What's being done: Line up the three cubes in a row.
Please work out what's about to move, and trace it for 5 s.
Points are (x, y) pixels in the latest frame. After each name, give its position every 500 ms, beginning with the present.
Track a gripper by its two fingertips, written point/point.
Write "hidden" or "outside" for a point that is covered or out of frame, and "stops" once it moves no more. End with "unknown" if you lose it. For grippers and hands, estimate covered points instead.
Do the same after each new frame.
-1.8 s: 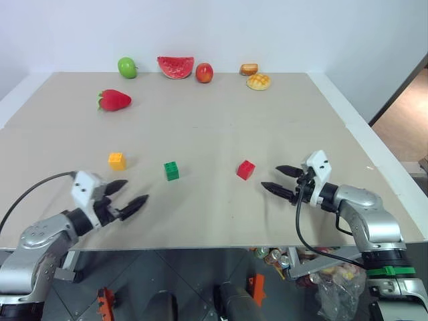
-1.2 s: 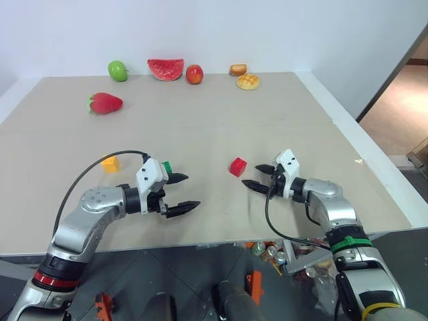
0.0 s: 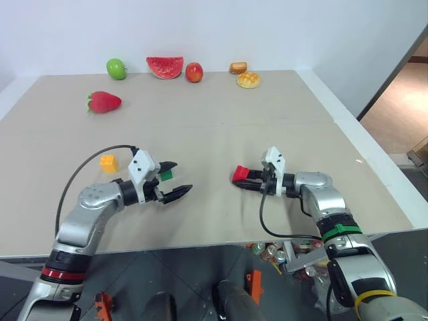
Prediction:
red toy cube: (241, 175) (233, 195) (232, 195) (230, 197) (232, 196) (234, 196) (237, 197) stops
green toy cube: (165, 171) (165, 171) (165, 171) (165, 171) (168, 170) (170, 169) (173, 168) (174, 169) (173, 169) (178, 178) (190, 192)
yellow toy cube: (109, 164) (109, 164) (109, 163) (110, 163) (113, 161) (116, 160) (119, 159) stops
left gripper: (178, 164)/(193, 185) (166, 172)/(181, 193) (154, 178)/(170, 199) (150, 177)/(168, 196) (150, 173)/(168, 188) (149, 168)/(168, 181) (157, 165)/(175, 177) (167, 164)/(184, 177) (168, 165)/(183, 176) (175, 175)/(183, 185) (186, 187)/(193, 200)
right gripper: (243, 173)/(233, 183) (236, 189)/(227, 205) (228, 188)/(225, 208) (220, 183)/(223, 207) (224, 167)/(225, 194) (229, 150)/(228, 180) (232, 146)/(229, 176) (240, 152)/(233, 178) (247, 149)/(238, 175) (251, 153)/(243, 180) (260, 162)/(254, 189)

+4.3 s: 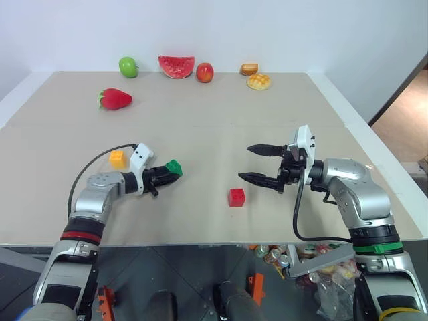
green toy cube: (173, 169) (185, 191) (196, 193) (205, 196) (205, 197) (201, 199) (200, 198) (201, 199) (203, 198) stops
yellow toy cube: (118, 159) (120, 159) (119, 160) (117, 160) (117, 160) (113, 161) (112, 161) (114, 160) (116, 159) (120, 159) (126, 156)
left gripper: (170, 168)/(180, 175) (182, 187)/(189, 199) (193, 189)/(199, 202) (202, 191)/(208, 204) (203, 190)/(207, 209) (178, 192)/(183, 217) (134, 179)/(150, 196) (97, 179)/(124, 179) (100, 171)/(125, 170) (110, 163)/(129, 164) (119, 160)/(134, 161)
right gripper: (247, 148)/(238, 175) (257, 160)/(251, 187) (264, 165)/(258, 191) (270, 169)/(263, 193) (269, 166)/(262, 190) (267, 163)/(261, 187) (255, 144)/(245, 169) (231, 138)/(222, 165) (235, 139)/(225, 165) stops

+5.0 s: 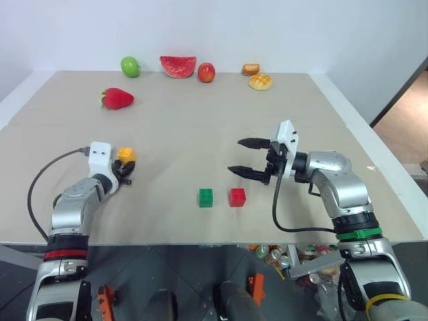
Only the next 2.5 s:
yellow toy cube: (126, 156) (163, 185) (173, 194) (177, 198) stops
left gripper: (119, 160)/(134, 161) (158, 185)/(167, 195) (168, 191)/(175, 204) (173, 193)/(177, 210) (153, 190)/(158, 213) (132, 193)/(138, 217)
right gripper: (237, 142)/(227, 168) (249, 152)/(246, 181) (251, 153)/(247, 182) (253, 153)/(248, 182) (253, 151)/(248, 180) (255, 150)/(249, 177)

